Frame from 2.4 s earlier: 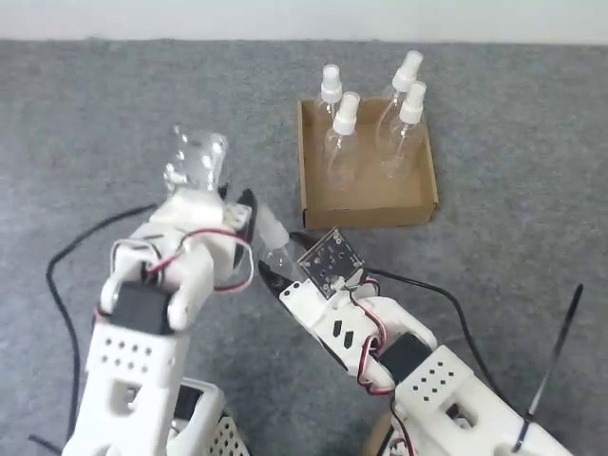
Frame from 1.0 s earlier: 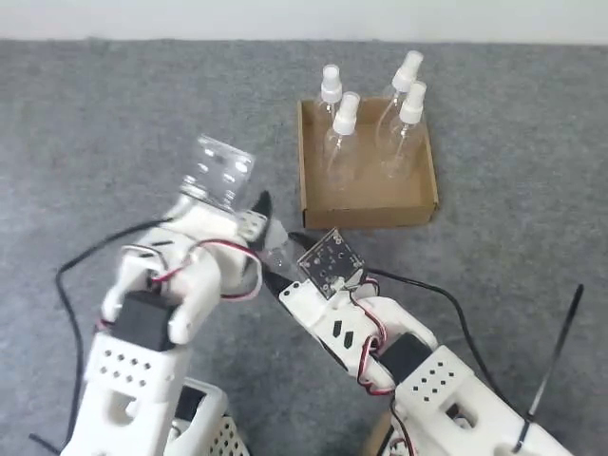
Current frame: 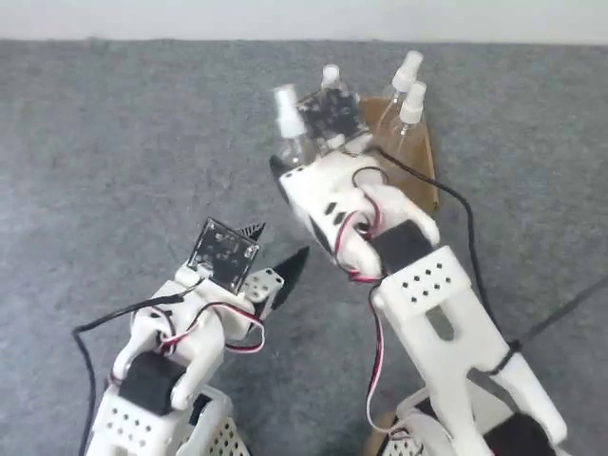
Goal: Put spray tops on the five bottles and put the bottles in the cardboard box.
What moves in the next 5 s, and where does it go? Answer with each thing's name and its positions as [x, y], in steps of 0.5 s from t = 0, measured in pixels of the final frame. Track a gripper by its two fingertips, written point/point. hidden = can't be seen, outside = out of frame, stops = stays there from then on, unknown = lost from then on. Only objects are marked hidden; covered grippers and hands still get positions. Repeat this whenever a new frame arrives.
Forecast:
clear spray bottle with white top: [295, 140] [338, 142] [374, 143] [383, 143] [381, 163] [377, 167] [381, 169] stops
left gripper: [265, 223]/[309, 247] [257, 216]/[300, 234] [245, 208]/[287, 219] [228, 201]/[258, 204] stops
right gripper: [272, 157]/[309, 140] [311, 145]/[351, 133] [347, 135]/[388, 128] [362, 137]/[399, 132] [360, 158]/[397, 151] [353, 161]/[390, 152] [357, 160]/[393, 152] [359, 160]/[395, 152] [360, 161]/[402, 150] [361, 162]/[423, 142] [368, 151]/[430, 135]

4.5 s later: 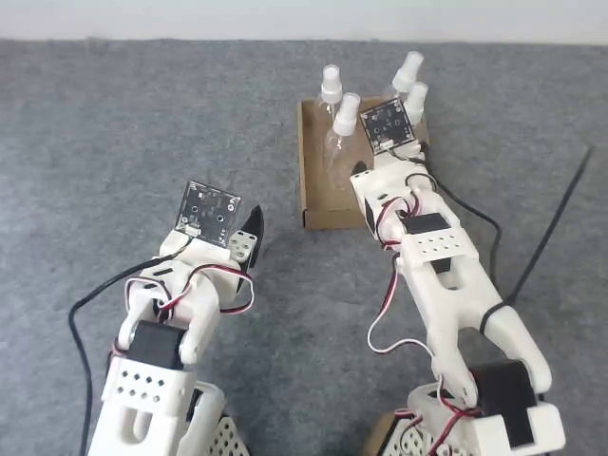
left gripper: [228, 201]/[258, 204] [228, 201]/[258, 204] [225, 203]/[255, 207] [188, 216]/[216, 219] [148, 228]/[175, 226] [167, 274]/[185, 276] [168, 276]/[185, 278] [168, 275]/[191, 272] [167, 274]/[197, 266] [168, 274]/[194, 270] [168, 274]/[188, 275]
right gripper: [361, 162]/[423, 142] [368, 151]/[430, 135] [379, 196]/[442, 179] [393, 250]/[461, 232] [434, 283]/[502, 281] [437, 313]/[495, 309] [440, 313]/[482, 308] [443, 313]/[479, 309] stops

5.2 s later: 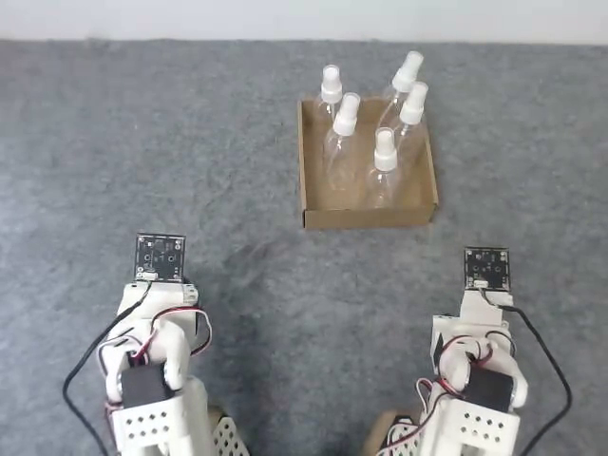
right gripper: [447, 314]/[477, 310] [449, 306]/[471, 301] [444, 309]/[459, 297] [441, 315]/[453, 300] [440, 315]/[452, 301] [440, 315]/[452, 301] [441, 313]/[454, 299] [449, 304]/[466, 296] stops

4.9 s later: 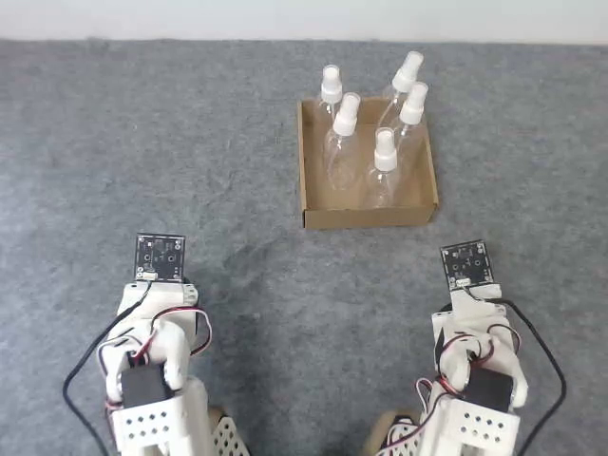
left gripper: [168, 275]/[185, 277] [168, 275]/[185, 277] [168, 275]/[185, 277] [170, 274]/[187, 277] [162, 276]/[178, 277] [80, 299]/[95, 294] [33, 334]/[44, 326] [19, 305]/[26, 291] [6, 276]/[7, 257] [0, 258]/[0, 239] [0, 241]/[0, 221]

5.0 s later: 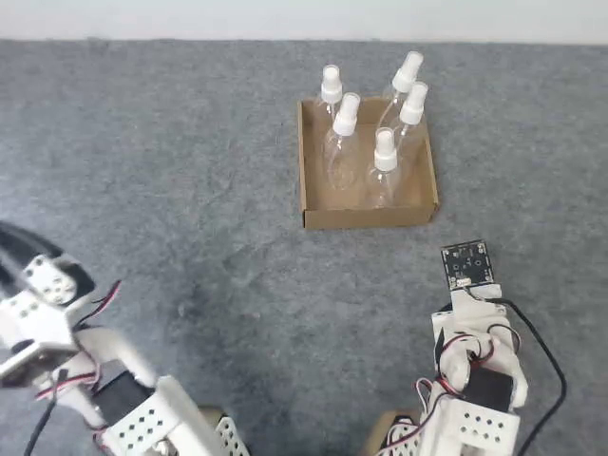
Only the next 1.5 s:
left gripper: [0, 241]/[0, 221] [97, 206]/[109, 183] [168, 252]/[183, 249] [188, 274]/[204, 278]

